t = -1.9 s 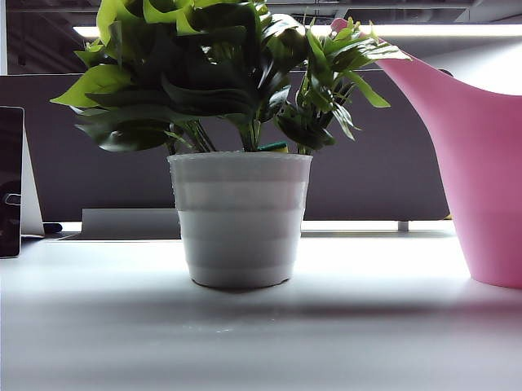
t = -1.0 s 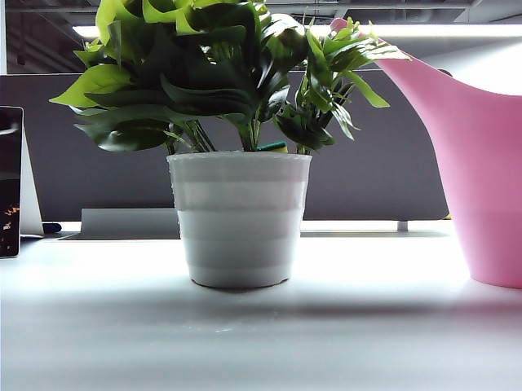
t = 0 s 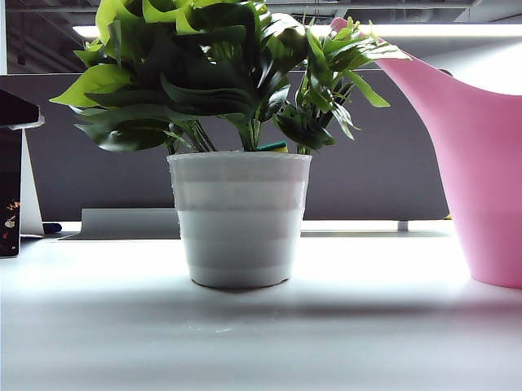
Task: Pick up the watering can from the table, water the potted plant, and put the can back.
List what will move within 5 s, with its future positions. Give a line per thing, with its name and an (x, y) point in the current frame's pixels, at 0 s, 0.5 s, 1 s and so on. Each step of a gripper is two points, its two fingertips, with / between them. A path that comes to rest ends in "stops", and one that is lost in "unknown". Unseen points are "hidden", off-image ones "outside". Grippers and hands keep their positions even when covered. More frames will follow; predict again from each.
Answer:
pink watering can: (489, 159) (490, 158) (490, 158) (490, 156) (493, 152) (494, 99) (494, 62) (491, 37) (484, 34) (483, 29) (484, 24)
left gripper: (42, 121)/(38, 112) (42, 121)/(38, 112) (42, 121)/(38, 112) (42, 121)/(38, 112) (42, 121)/(38, 112) (42, 121)/(38, 112) (26, 125)/(22, 115) outside outside outside outside

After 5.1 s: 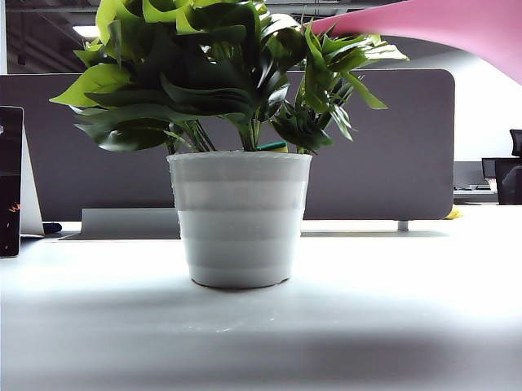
pink watering can: (484, 23) (484, 13) (484, 8) (485, 9) (489, 0) (484, 3) (484, 3) (487, 2) (502, 3) (512, 13) (511, 42)

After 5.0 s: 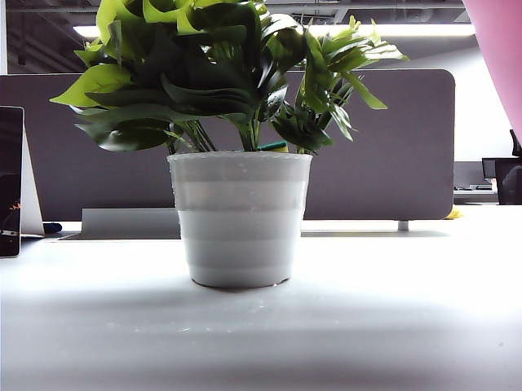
pink watering can: (511, 42) (508, 78) (505, 101) (501, 116) (501, 150) (499, 154) stops

